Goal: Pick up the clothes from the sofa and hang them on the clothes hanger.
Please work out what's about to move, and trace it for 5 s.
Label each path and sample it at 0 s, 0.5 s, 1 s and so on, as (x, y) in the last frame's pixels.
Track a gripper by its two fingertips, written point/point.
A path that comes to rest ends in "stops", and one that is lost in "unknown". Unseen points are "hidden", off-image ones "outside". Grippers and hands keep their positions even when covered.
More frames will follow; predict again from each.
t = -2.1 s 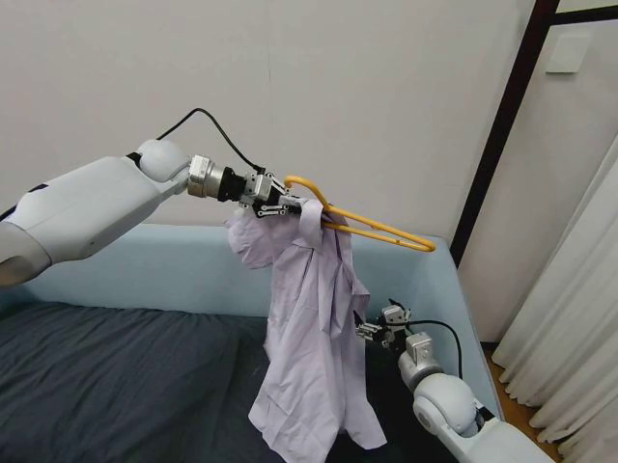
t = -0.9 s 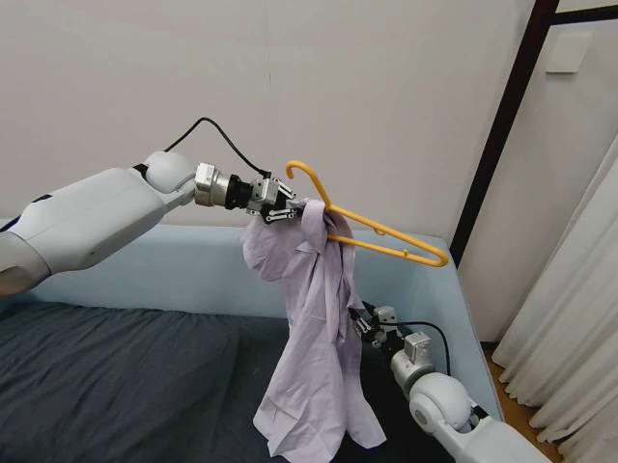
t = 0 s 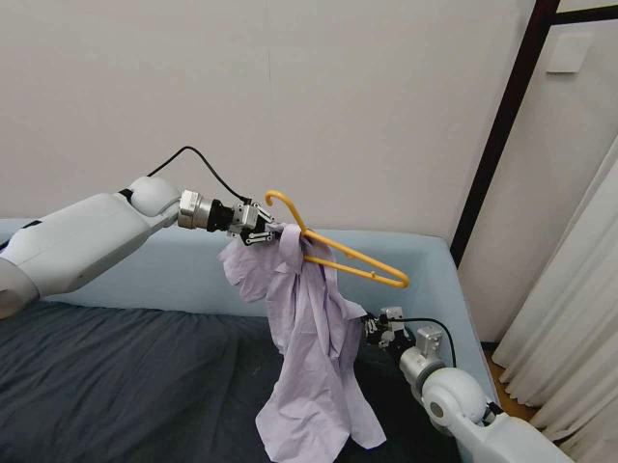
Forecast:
lavender shirt: (308, 338) (304, 349) (300, 348) (299, 339) (293, 333) (298, 331) (314, 315) (312, 300) (314, 290) (323, 298) (338, 305)
orange clothes hanger: (312, 244) (289, 275) (273, 288) (267, 282) (267, 277) (274, 274) (294, 244) (303, 219) (311, 206) (326, 218) (347, 225)
robot's left gripper: (297, 236)/(297, 237) (275, 269)/(275, 269) (257, 278)/(257, 278) (248, 270)/(248, 271) (246, 268)/(246, 268) (261, 279)/(261, 279) (278, 253)/(278, 253) (281, 220)/(281, 220) (285, 203)/(285, 204) (300, 224)/(300, 224) (317, 230)/(317, 230)
robot's right gripper: (360, 311)/(360, 311) (368, 295)/(368, 295) (374, 273)/(374, 273) (377, 252)/(377, 252) (365, 250)/(365, 250) (350, 252)/(350, 252) (338, 280)/(338, 280) (351, 271)/(351, 271) (377, 273)/(362, 277) (405, 239)/(366, 249) (400, 231)/(356, 246)

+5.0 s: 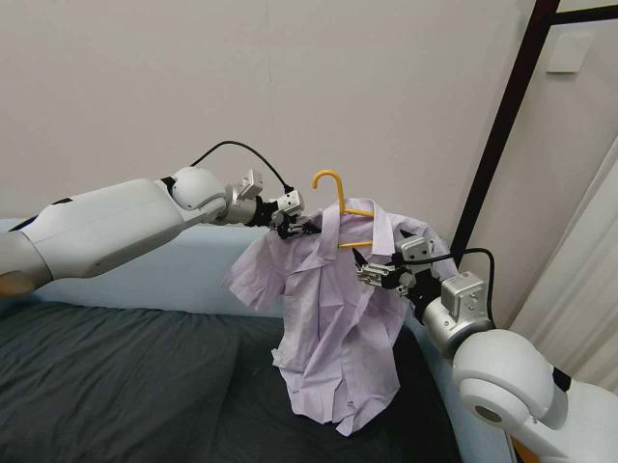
lavender shirt: (338, 305) (334, 305) (340, 301) (345, 297) (349, 294) (349, 292) (348, 290) (348, 288) (351, 284) (369, 304) (388, 324)
orange clothes hanger: (347, 225) (341, 226) (344, 221) (347, 217) (349, 212) (346, 209) (343, 206) (342, 203) (345, 203) (361, 225) (378, 248)
robot's left gripper: (317, 230)/(317, 230) (312, 231)/(312, 231) (315, 233)/(316, 233) (321, 222)/(321, 222) (325, 212)/(325, 213) (323, 221)/(323, 221) (321, 209)/(322, 210) (310, 197)/(310, 197) (320, 200)/(320, 200) (342, 221)/(342, 221) (355, 237)/(355, 237)
robot's right gripper: (400, 231)/(356, 246) (400, 242)/(373, 253) (384, 248)/(380, 250) (361, 236)/(361, 236) (347, 247)/(347, 247) (352, 237)/(352, 237) (352, 254)/(352, 254) (388, 267)/(364, 280) (434, 221)/(401, 251) (454, 228)/(425, 259) (436, 254)/(419, 272)

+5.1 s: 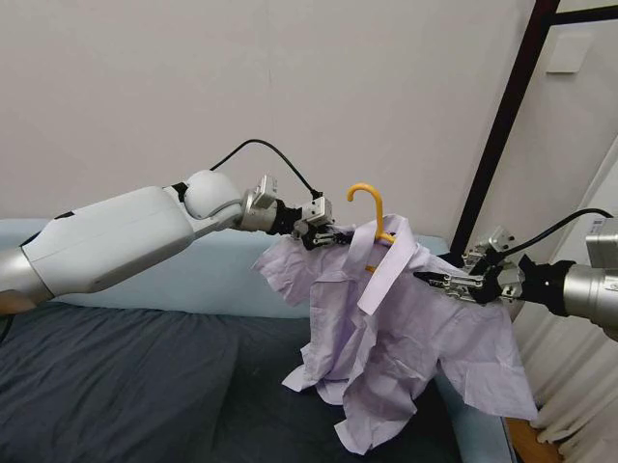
lavender shirt: (392, 328) (391, 331) (394, 300) (416, 298) (417, 287) (413, 279) (413, 284) (422, 287) (428, 288) stops
orange clothes hanger: (381, 253) (380, 253) (393, 218) (413, 206) (411, 189) (408, 183) (407, 187) (412, 191) (417, 190) (420, 190) (427, 188)
robot's left gripper: (355, 239)/(355, 239) (359, 237)/(359, 237) (343, 172)/(350, 193) (316, 182)/(334, 221) (305, 201)/(339, 226) (332, 206)/(372, 220) (356, 200)/(389, 208) (364, 199)/(374, 202) (377, 197)/(377, 197) (371, 218)/(375, 220) (314, 254)/(340, 266)
robot's right gripper: (434, 257)/(419, 272) (422, 273)/(420, 275) (436, 243)/(434, 245) (458, 222)/(455, 224) (452, 202)/(449, 203) (449, 206)/(446, 207) (448, 210)/(445, 211) (454, 212)/(451, 213) (461, 210)/(458, 211) (459, 211)/(456, 212) (465, 207)/(462, 207)

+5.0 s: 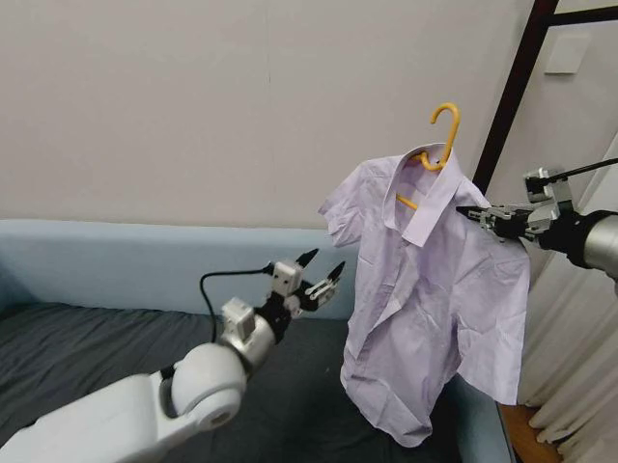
lavender shirt: (430, 287) (412, 283) (431, 245) (450, 207) (477, 193) (506, 200) (517, 199) (517, 191) (514, 185) (506, 189) (503, 192)
orange clothes hanger: (427, 188) (417, 191) (445, 144) (473, 98) (513, 77) (553, 81) (565, 77) (559, 63) (558, 48) (555, 56) (556, 59)
robot's left gripper: (314, 254)/(340, 266) (241, 308)/(281, 319) (224, 358)/(266, 361) (228, 384)/(270, 383) (219, 383)/(261, 381) (221, 384)/(263, 382) (217, 382)/(260, 379) (215, 386)/(258, 383) (207, 384)/(250, 380) (208, 385)/(251, 381) (203, 383)/(247, 381)
robot's right gripper: (465, 207)/(462, 207) (452, 213)/(449, 213) (452, 190)/(450, 189) (494, 127)/(490, 126) (538, 98)/(533, 98) (590, 100)/(585, 100) (583, 100)/(579, 100) (583, 82)/(578, 82) (573, 66)/(569, 66) (565, 72)/(561, 72) (565, 79)/(561, 79)

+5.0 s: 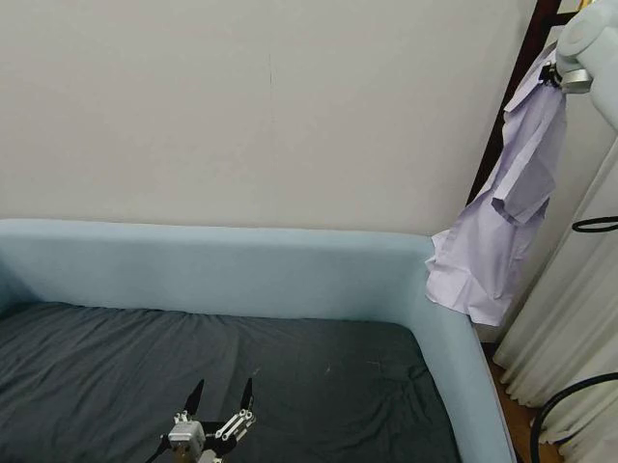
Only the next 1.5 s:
orange clothes hanger: (556, 59) (557, 67) (555, 69) (552, 72)
robot's left gripper: (203, 383)/(247, 381) (200, 381)/(244, 379) (198, 382)/(242, 378) (191, 374)/(236, 371)
robot's right gripper: (565, 79)/(561, 79) (565, 85)/(556, 85) (563, 70)/(525, 73) (480, 148)/(437, 152)

